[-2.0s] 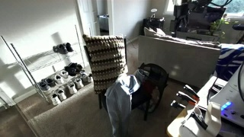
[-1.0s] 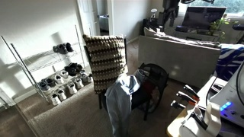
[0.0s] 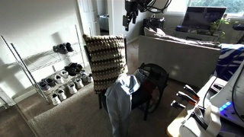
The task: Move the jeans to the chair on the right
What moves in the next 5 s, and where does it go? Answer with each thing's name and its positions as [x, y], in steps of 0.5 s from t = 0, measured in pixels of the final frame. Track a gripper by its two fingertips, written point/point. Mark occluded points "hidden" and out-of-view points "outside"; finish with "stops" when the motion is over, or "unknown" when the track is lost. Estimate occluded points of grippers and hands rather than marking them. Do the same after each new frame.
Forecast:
gripper: [134, 24]/[127, 30] [128, 34]/[123, 40] [128, 36]/[123, 42] [130, 36]/[124, 43] [126, 49]/[120, 55] [126, 56]/[120, 62] [123, 58]/[118, 64] [123, 59]/[118, 64] [124, 62]/[118, 67] [124, 67]/[119, 73] [124, 69]/[119, 75]

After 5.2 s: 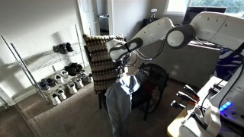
gripper: [124, 72]/[120, 77] [125, 75]/[122, 80] [131, 78]/[128, 82] [132, 78]/[129, 81] [131, 77]/[131, 80] [128, 74]/[130, 78] [130, 74]/[131, 78] [130, 78]/[128, 82] [126, 79]/[122, 82] [123, 81]/[121, 83] [123, 82]/[122, 83]

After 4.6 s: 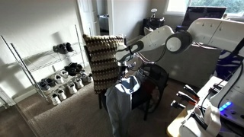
light blue jeans: [121, 103] [121, 103] [121, 101] [122, 98] [122, 97] [122, 97] [122, 95] [124, 91] [125, 87] [131, 80] [138, 77]
gripper: [123, 81]/[121, 83] [122, 82]/[122, 82] [123, 77]/[123, 78] [123, 73]/[123, 74] [124, 71]/[124, 72] [124, 71]/[124, 72] [122, 70]/[122, 71] [126, 66]/[126, 66] [129, 60]/[129, 60] [140, 46]/[140, 47] [145, 45]/[145, 46]

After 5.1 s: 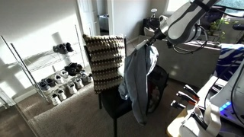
light blue jeans: [138, 77] [138, 76] [140, 60] [146, 44] [151, 34] [153, 32] [152, 32] [157, 31] [161, 29] [166, 27] [172, 24]
gripper: [145, 45]/[145, 46] [144, 44]/[143, 45] [147, 20]/[146, 20] outside outside outside outside outside outside outside outside

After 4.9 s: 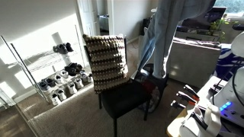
light blue jeans: [170, 24] [175, 25] [175, 26] [174, 27] [171, 26] [169, 26] [164, 28] [160, 32] [162, 35] [162, 36] [160, 38]

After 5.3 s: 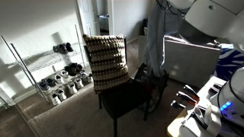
light blue jeans: [160, 38] [161, 42] [161, 46] [161, 50] [161, 54] [163, 55] [161, 54] [160, 54] [155, 60] [155, 64] [156, 67]
gripper: outside outside [176, 1]/[175, 0] [172, 11]/[171, 10] [174, 20]/[173, 20] [175, 22]/[174, 22] [171, 21]/[170, 20] [170, 22]/[169, 21] [160, 32]/[159, 32] [157, 41]/[156, 41] [160, 47]/[159, 47]

